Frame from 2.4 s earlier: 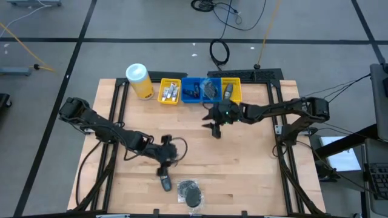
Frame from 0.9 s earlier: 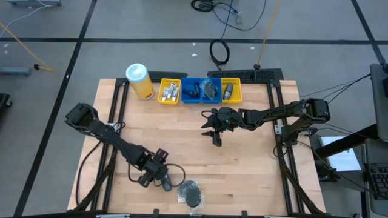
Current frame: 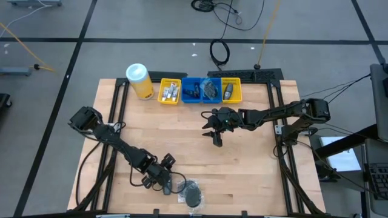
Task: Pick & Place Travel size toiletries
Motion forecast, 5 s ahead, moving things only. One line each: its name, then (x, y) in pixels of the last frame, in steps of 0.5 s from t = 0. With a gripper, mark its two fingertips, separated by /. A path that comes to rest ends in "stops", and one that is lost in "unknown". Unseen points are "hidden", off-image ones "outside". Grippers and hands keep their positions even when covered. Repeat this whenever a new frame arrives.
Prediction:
small gray bottle: (167, 185) (167, 185) (169, 186) (180, 189) (177, 192) (175, 193) (175, 193) hidden hidden hidden hidden
black disc in clear wrapper: (193, 198) (193, 198) (193, 198) (196, 199) (199, 198) stops
black disc in clear wrapper: (188, 190) (188, 190) (188, 190) (193, 190) (194, 190) stops
robot's left gripper: (171, 172)/(164, 179) (172, 175)/(163, 180) (171, 177)/(165, 180) (173, 177)/(171, 178) (174, 176)/(173, 176) (172, 178)/(172, 179) (174, 186)/(175, 194) (174, 188)/(177, 197) (173, 188)/(177, 197) (171, 189)/(175, 198) (170, 192)/(175, 201)

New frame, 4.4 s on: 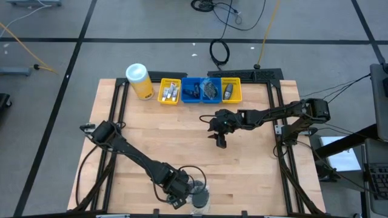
small gray bottle: hidden hidden hidden hidden hidden (178, 152) (180, 130) (182, 121) (188, 118) stops
robot's left gripper: (172, 189)/(176, 198) (170, 191)/(175, 200) (170, 194)/(174, 202) (171, 191)/(174, 199) (170, 179)/(173, 187) (170, 154)/(173, 161) (174, 128)/(177, 135) (176, 117)/(180, 124) (185, 117)/(189, 124) stops
robot's right gripper: (207, 137)/(207, 131) (207, 137)/(207, 131) (208, 137)/(208, 132) (208, 137)/(208, 132) (208, 137)/(208, 132) (205, 136)/(205, 130) (196, 130)/(196, 125) (193, 127)/(193, 121) (192, 125)/(192, 119) (193, 127)/(193, 122) (192, 120)/(192, 115)

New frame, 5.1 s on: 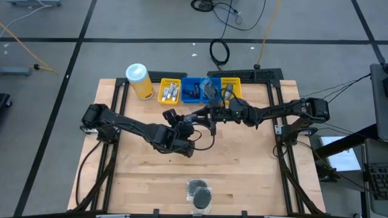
small gray bottle: (189, 119) (189, 119) (189, 119) (189, 117) (189, 115) (190, 113) (202, 106) (222, 95) (233, 91) stops
robot's left gripper: (184, 115)/(188, 123) (185, 116)/(189, 123) (184, 113)/(190, 124) (181, 110)/(185, 119) (179, 110)/(183, 118) (176, 108)/(180, 116) (174, 109)/(180, 119) (178, 110)/(184, 120) (183, 110)/(190, 120) (185, 109)/(192, 119) (184, 112)/(190, 122)
robot's right gripper: (192, 119)/(192, 114) (193, 118)/(192, 115) (193, 119)/(193, 116) (193, 115)/(193, 113) (194, 112)/(194, 110) (196, 110)/(196, 108) (209, 102)/(210, 100) (222, 89)/(223, 87) (231, 82)/(231, 82) (228, 86)/(228, 86) (220, 111)/(220, 111)

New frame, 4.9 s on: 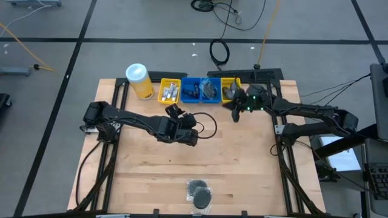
robot's left gripper: (185, 111)/(191, 121) (184, 119)/(188, 130) (188, 136)/(191, 148) stops
robot's right gripper: (222, 105)/(222, 105) (219, 136)/(219, 136) (221, 163)/(221, 163) (218, 184)/(218, 183) (215, 191)/(213, 186) (212, 193)/(210, 187) (213, 190)/(211, 184) (214, 188)/(214, 182) (218, 190)/(217, 183) (220, 189)/(220, 188) (217, 188)/(217, 188)

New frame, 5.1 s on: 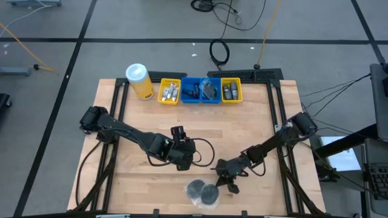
black disc in clear wrapper: (209, 195) (206, 172) (203, 146) (205, 117) (213, 93) (219, 84) (215, 84) (212, 86) (209, 88) stops
robot's left gripper: (190, 138)/(192, 151) (190, 138)/(192, 151) (190, 138)/(192, 151) (191, 137)/(193, 150) (191, 132)/(194, 144) (195, 128)/(197, 140) stops
robot's right gripper: (217, 186)/(217, 186) (213, 170)/(213, 170) (210, 144)/(210, 144) (211, 115)/(211, 115) (222, 91)/(222, 91) (228, 82)/(228, 82) (224, 79)/(224, 79) (219, 85)/(219, 85) (213, 93)/(213, 93) (211, 89)/(211, 89) (209, 90)/(211, 89)

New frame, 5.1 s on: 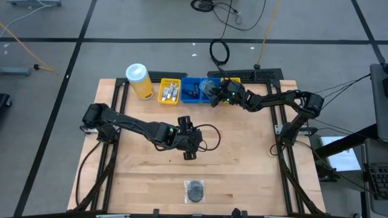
robot's left gripper: (197, 128)/(199, 141) (197, 132)/(199, 145) (195, 136)/(196, 148) (192, 142)/(192, 155) (190, 151)/(189, 164) (189, 160)/(187, 173) stops
robot's right gripper: (209, 91)/(211, 89) (203, 97)/(205, 94) (202, 126)/(202, 123) (208, 153)/(207, 149) (213, 174)/(211, 170) (209, 185)/(208, 181) (207, 183)/(206, 179) (208, 178)/(207, 174) (212, 182)/(211, 178) stops

